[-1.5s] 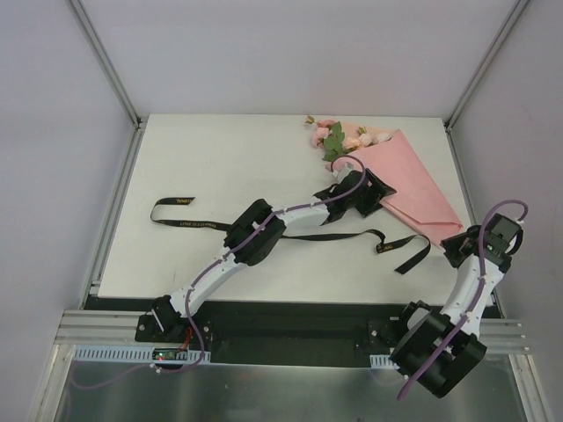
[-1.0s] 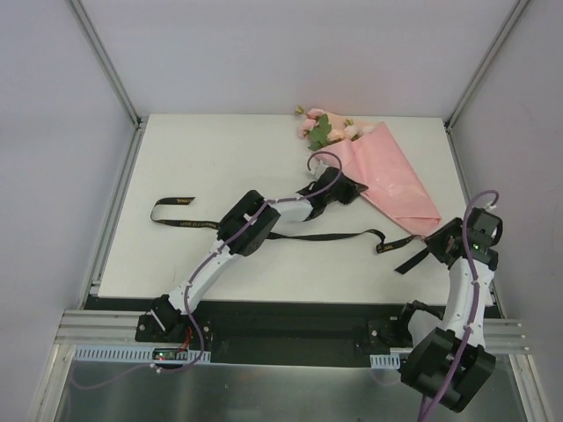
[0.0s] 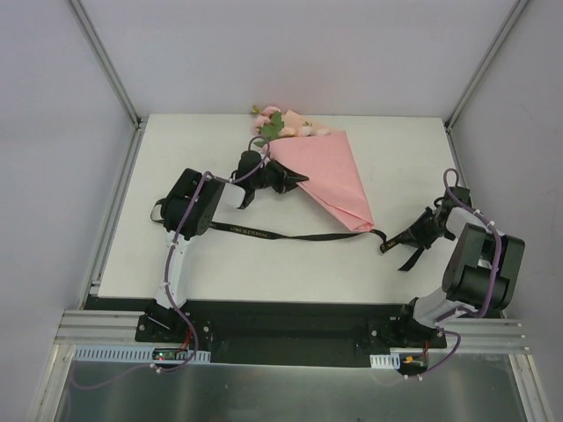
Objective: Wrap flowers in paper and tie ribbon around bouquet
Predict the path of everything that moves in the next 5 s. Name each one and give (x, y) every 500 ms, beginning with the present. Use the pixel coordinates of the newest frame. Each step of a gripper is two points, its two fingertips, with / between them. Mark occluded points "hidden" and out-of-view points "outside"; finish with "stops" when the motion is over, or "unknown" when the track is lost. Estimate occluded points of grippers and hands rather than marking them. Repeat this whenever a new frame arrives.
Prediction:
flower bouquet in pink paper: (317, 164) (309, 182) (301, 200) (293, 218) stops
black ribbon with gold lettering: (291, 236) (293, 234) (294, 233) (296, 232) (296, 232) (296, 232) (303, 231) (307, 231) (302, 229) (283, 226) (268, 226)
robot's left gripper: (308, 178)/(308, 178) (291, 194)/(291, 194) (278, 222)/(278, 222) (260, 227)/(274, 219) (183, 232)/(194, 214) (163, 232)/(171, 218) (183, 215)/(183, 215) (201, 222)/(201, 222) (193, 206)/(193, 206) (203, 223)/(203, 223) (211, 233)/(211, 233)
robot's right gripper: (400, 238)/(402, 241) (406, 211)/(409, 214) (401, 196)/(406, 200) (402, 191)/(420, 204) (404, 197)/(422, 211) (406, 195)/(424, 208) (399, 198)/(417, 212) (399, 191)/(408, 198) (405, 190)/(405, 190) (302, 185)/(302, 185) (226, 196)/(226, 196)

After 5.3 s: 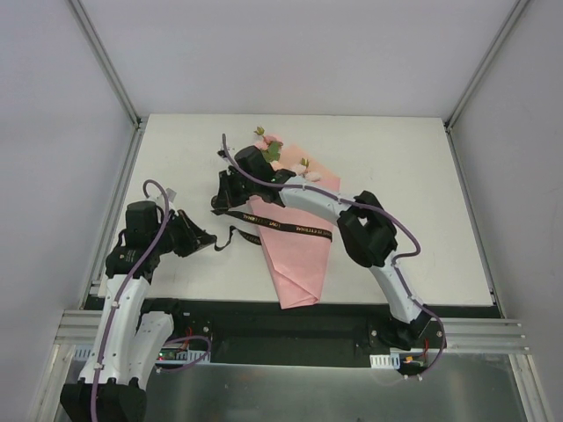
robot's left gripper: (215, 238)/(215, 238) (234, 220)/(234, 220) (275, 186)/(275, 186) (286, 182)/(286, 182) (305, 198)/(305, 198) (308, 222)/(311, 222) (300, 197)/(307, 197) (312, 201)/(314, 200) (301, 216)/(305, 216) (231, 222)/(244, 214) (226, 243)/(238, 226)
robot's right gripper: (215, 207)/(215, 207) (238, 218)/(250, 215) (307, 233)/(318, 223) (308, 238)/(314, 229) (313, 227)/(313, 227) (321, 226)/(321, 226) (315, 216)/(315, 216) (319, 216)/(319, 216) (320, 214)/(320, 214) (312, 209)/(323, 204) (312, 221)/(330, 217)

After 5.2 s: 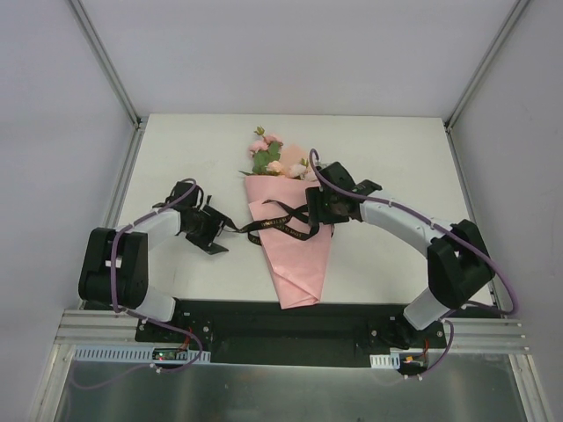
black ribbon with gold lettering: (274, 223) (274, 223) (274, 224) (277, 227) (281, 231) (284, 233) (284, 232) (285, 231) (288, 231) (288, 232) (291, 236)
robot's left gripper: (228, 247)/(238, 230) (234, 230)/(236, 227) (232, 228)/(232, 228) (227, 221)/(227, 221) (230, 219)/(230, 219) (215, 228)/(215, 228) (178, 234)/(178, 234) (152, 249)/(152, 249) (145, 252)/(145, 252) (148, 247)/(163, 236) (224, 243)/(243, 223)
robot's right gripper: (310, 223)/(328, 221) (305, 225)/(322, 224) (309, 228)/(311, 228) (333, 225)/(333, 225) (353, 212)/(353, 212) (360, 203)/(360, 203) (382, 212)/(382, 212) (392, 213)/(392, 213) (407, 221)/(407, 221) (398, 195)/(402, 198) (370, 208)/(395, 225)

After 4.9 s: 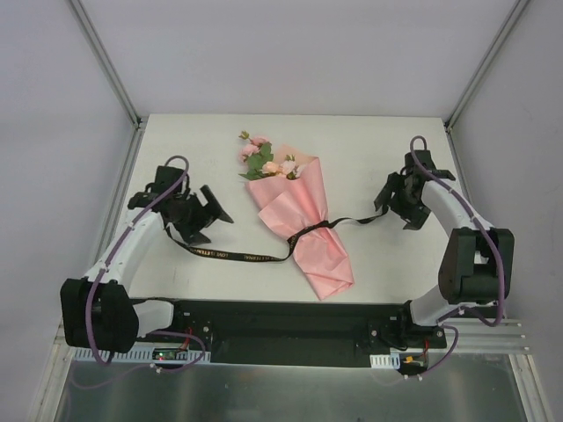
flower bouquet in pink paper: (297, 214) (298, 214) (298, 214) (299, 214) (299, 214) (292, 212) (280, 209) (277, 207) (274, 202) (268, 201) (255, 204)
black ribbon with gold lettering: (291, 236) (293, 236) (295, 236) (296, 236) (295, 236) (291, 232) (284, 225) (283, 222) (277, 220) (273, 220) (263, 225)
robot's left gripper: (211, 238)/(231, 220) (260, 269)/(273, 244) (271, 275)/(280, 255) (285, 266)/(287, 263) (276, 259)/(276, 259) (251, 230)/(251, 230) (220, 228)/(220, 228) (208, 221)/(208, 221) (202, 230)/(202, 230) (172, 219)/(172, 219) (147, 234)/(147, 234)
robot's right gripper: (378, 210)/(404, 227) (352, 211)/(372, 233) (356, 214)/(378, 232) (354, 215)/(380, 230) (338, 213)/(361, 229) (349, 214)/(349, 214) (343, 203)/(343, 203) (349, 200)/(349, 200) (348, 202)/(348, 202) (359, 204)/(359, 204) (392, 217)/(392, 217)

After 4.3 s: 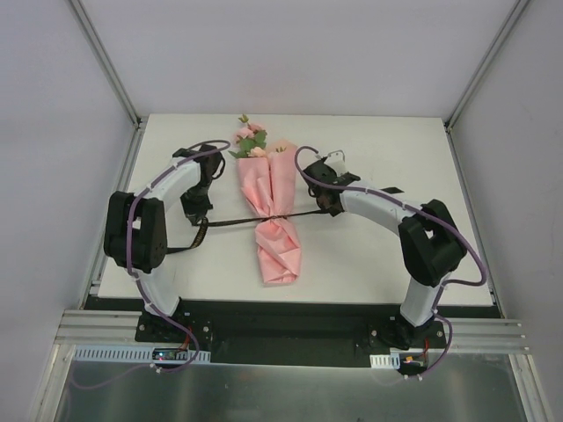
flower bouquet in pink paper: (272, 200) (259, 203) (246, 206) (233, 209) (236, 209) (236, 209) (256, 205) (270, 202) (270, 201) (271, 199) (275, 198)
black ribbon with gold lettering: (276, 218) (266, 223) (256, 229) (246, 234) (245, 235) (245, 232) (266, 228) (280, 225) stops
robot's left gripper: (187, 225)/(187, 225) (138, 234)/(138, 234) (162, 229)/(164, 229) (206, 244)/(206, 244) (198, 244)/(212, 236) (184, 236)/(200, 227) (215, 227)/(233, 235) (240, 224)/(256, 235) (250, 232)/(250, 232) (225, 228)/(225, 228) (205, 238)/(205, 238)
robot's right gripper: (353, 201)/(353, 201) (394, 213)/(394, 213) (301, 222)/(326, 209) (264, 233)/(280, 213) (264, 238)/(277, 218) (276, 227)/(276, 227) (308, 210)/(308, 210) (308, 213)/(308, 213) (310, 218)/(310, 218) (326, 214)/(326, 214) (346, 215)/(346, 215)

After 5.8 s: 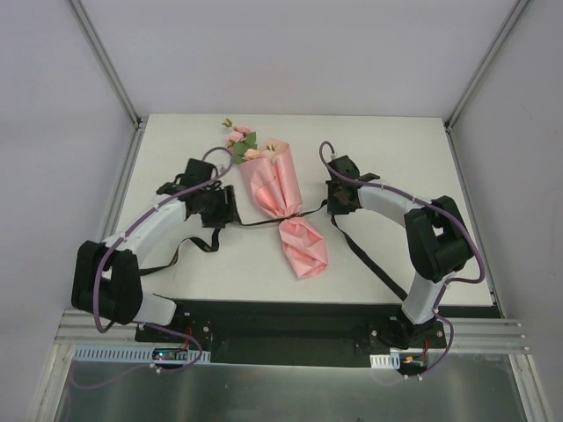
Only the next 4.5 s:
black ribbon with gold lettering: (281, 222) (281, 222) (281, 222) (282, 221) (286, 221) (284, 222) (276, 221) (270, 218) (265, 218) (262, 222)
robot's left gripper: (226, 225)/(240, 222) (223, 223)/(237, 225) (212, 228)/(227, 226) (227, 234)/(227, 234) (257, 216)/(257, 216) (270, 207)/(270, 207) (266, 217)/(266, 217) (257, 223)/(257, 223) (254, 229)/(254, 229) (260, 228)/(260, 228)
robot's right gripper: (333, 212)/(333, 212) (334, 223)/(350, 221) (338, 237)/(355, 234) (347, 244)/(363, 241) (353, 241)/(353, 241) (339, 215)/(339, 215) (296, 174)/(296, 174) (262, 162)/(262, 162) (235, 189)/(235, 190) (243, 197)/(255, 199)

